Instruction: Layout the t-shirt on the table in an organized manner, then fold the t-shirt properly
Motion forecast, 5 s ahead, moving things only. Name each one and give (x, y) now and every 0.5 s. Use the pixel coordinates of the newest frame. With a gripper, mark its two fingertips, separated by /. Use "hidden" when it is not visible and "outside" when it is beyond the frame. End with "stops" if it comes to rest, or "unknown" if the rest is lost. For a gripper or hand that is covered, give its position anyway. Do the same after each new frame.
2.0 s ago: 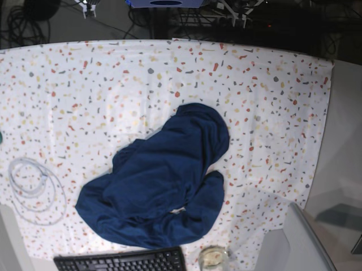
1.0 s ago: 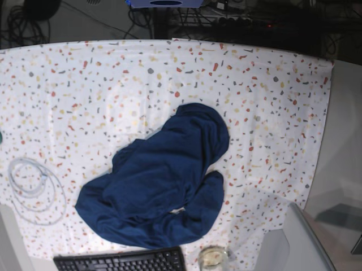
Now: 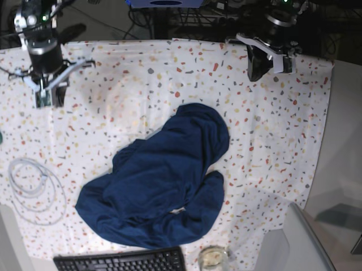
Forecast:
navy blue t-shirt: (159, 184) (159, 184) (175, 174) (190, 165) (193, 163) (193, 163) (192, 157) (185, 151) (179, 156) (182, 161) (182, 161)
robot's left gripper: (249, 79)/(249, 79) (233, 143)/(209, 146) (200, 131)/(199, 131) (270, 100)/(270, 100) (292, 102)/(292, 102) (292, 90)/(292, 91) (293, 90)/(293, 90) (299, 93)/(287, 96) (305, 98)/(285, 103) (275, 97)/(254, 100) (230, 115)/(216, 115)
robot's right gripper: (59, 109)/(57, 109) (114, 181)/(86, 189) (108, 203)/(82, 208) (125, 190)/(99, 197) (110, 203)/(83, 206) (114, 184)/(97, 185) (94, 176)/(93, 177) (90, 213)/(89, 213) outside outside (124, 214)/(99, 221)

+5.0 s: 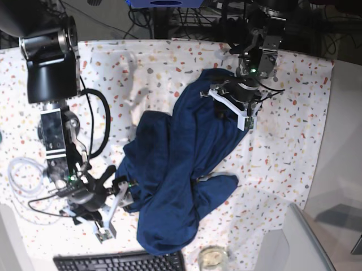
navy blue t-shirt: (182, 161) (186, 169) (197, 177) (209, 186) (209, 186) (206, 180) (201, 169) (202, 177) (195, 178) stops
robot's left gripper: (230, 115)/(216, 115) (270, 149)/(269, 149) (318, 225)/(317, 226) (304, 236)/(304, 236) (304, 231)/(303, 231) (310, 231)/(310, 231) (306, 221)/(305, 222) (290, 265)/(289, 266) (280, 237)/(269, 242) (284, 193)/(248, 203) (260, 119)/(237, 137)
robot's right gripper: (124, 214)/(99, 221) (106, 146)/(83, 151) (118, 144)/(96, 146) (171, 136)/(150, 143) (182, 141)/(163, 147) (166, 119)/(166, 119) (122, 118)/(122, 118) (104, 191)/(103, 191) (109, 192)/(81, 199) (85, 142)/(55, 149) (94, 133)/(64, 138)

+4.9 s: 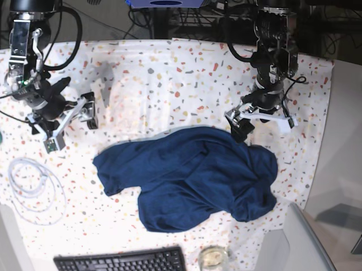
navy blue t-shirt: (193, 177) (193, 177) (197, 175) (212, 166) (220, 160) (223, 154) (219, 146) (214, 136) (209, 126) stops
robot's left gripper: (259, 125)/(236, 141) (249, 143)/(226, 160) (263, 167)/(263, 167) (290, 135)/(290, 135) (287, 112)/(286, 112) (286, 105)/(286, 105) (286, 103)/(286, 103) (275, 83)/(275, 84) (278, 85)/(278, 85) (278, 83)/(277, 83) (291, 81)/(291, 82)
robot's right gripper: (93, 132)/(64, 137) (97, 131)/(70, 133) (105, 143)/(79, 146) (130, 143)/(103, 148) (158, 134)/(130, 146) (168, 152)/(140, 161) (147, 153)/(146, 153) (131, 81)/(130, 81) (143, 91)/(120, 98) (119, 145)/(96, 147) (79, 129)/(78, 129)

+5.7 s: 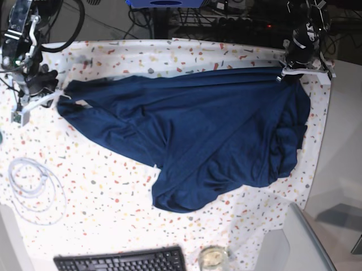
navy blue t-shirt: (206, 126) (206, 124) (206, 123) (204, 123) (201, 123) (198, 123) (196, 124) (191, 128) (187, 130) stops
robot's left gripper: (289, 81)/(289, 82) (291, 81)/(290, 81) (291, 81)/(290, 81) (296, 75)/(288, 84) (326, 64)/(316, 80) (332, 61)/(323, 77) (331, 61)/(322, 77) (331, 61)/(322, 77) (311, 68)/(299, 83) (295, 66)/(282, 77) (287, 78)/(276, 90)
robot's right gripper: (46, 107)/(43, 106) (116, 151)/(98, 153) (71, 140)/(70, 140) (127, 151)/(106, 155) (155, 149)/(136, 156) (152, 148)/(152, 148) (121, 141)/(121, 141) (87, 141)/(86, 141) (79, 159)/(60, 159) (42, 136)/(20, 132) (45, 121)/(27, 114)

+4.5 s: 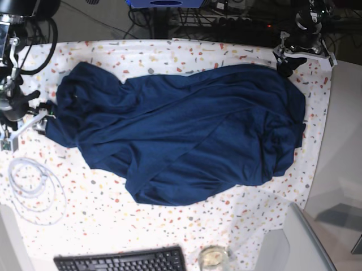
navy blue t-shirt: (186, 130) (186, 130) (185, 130) (184, 130) (182, 130) (176, 124) (167, 123) (169, 153) (179, 175) (196, 177) (201, 178)
robot's left gripper: (295, 66)/(282, 77) (287, 78)/(276, 90) (285, 81)/(276, 92) (273, 87)/(273, 88) (294, 87)/(294, 88) (264, 77)/(263, 77) (232, 75)/(231, 75) (235, 144)/(235, 144) (305, 207)/(304, 207) (303, 213)/(302, 214) (304, 201)/(280, 222)
robot's right gripper: (42, 136)/(20, 132) (45, 121)/(27, 114) (69, 96)/(51, 90) (101, 95)/(78, 95) (86, 91)/(84, 91) (38, 93)/(35, 93) (21, 111)/(19, 111) (16, 198)/(14, 198) (85, 262)/(83, 262) (107, 264)/(97, 262) (99, 230)/(75, 229)

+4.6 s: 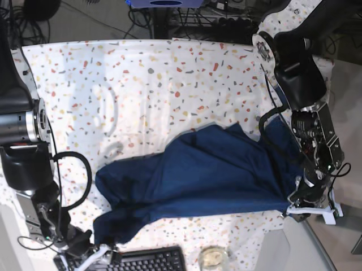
navy blue t-shirt: (199, 178) (201, 178) (204, 177) (202, 176) (199, 174) (185, 169) (171, 164) (169, 160) (169, 158) (173, 152) (170, 147)
robot's left gripper: (298, 218)/(297, 219) (300, 178)/(277, 198) (270, 114)/(265, 117) (269, 109)/(265, 112) (271, 119)/(253, 133) (294, 138)/(276, 152) (292, 147)/(273, 161) (284, 102)/(267, 115) (234, 129)/(214, 140) (240, 130)/(239, 131) (278, 137)/(277, 138)
robot's right gripper: (114, 264)/(94, 260) (103, 218)/(79, 219) (107, 180)/(84, 176) (113, 179)/(95, 176) (105, 160)/(104, 160) (78, 150)/(77, 150) (77, 132)/(76, 132) (81, 116)/(80, 116) (81, 115)/(80, 115) (81, 116)/(80, 116) (50, 135)/(49, 135)

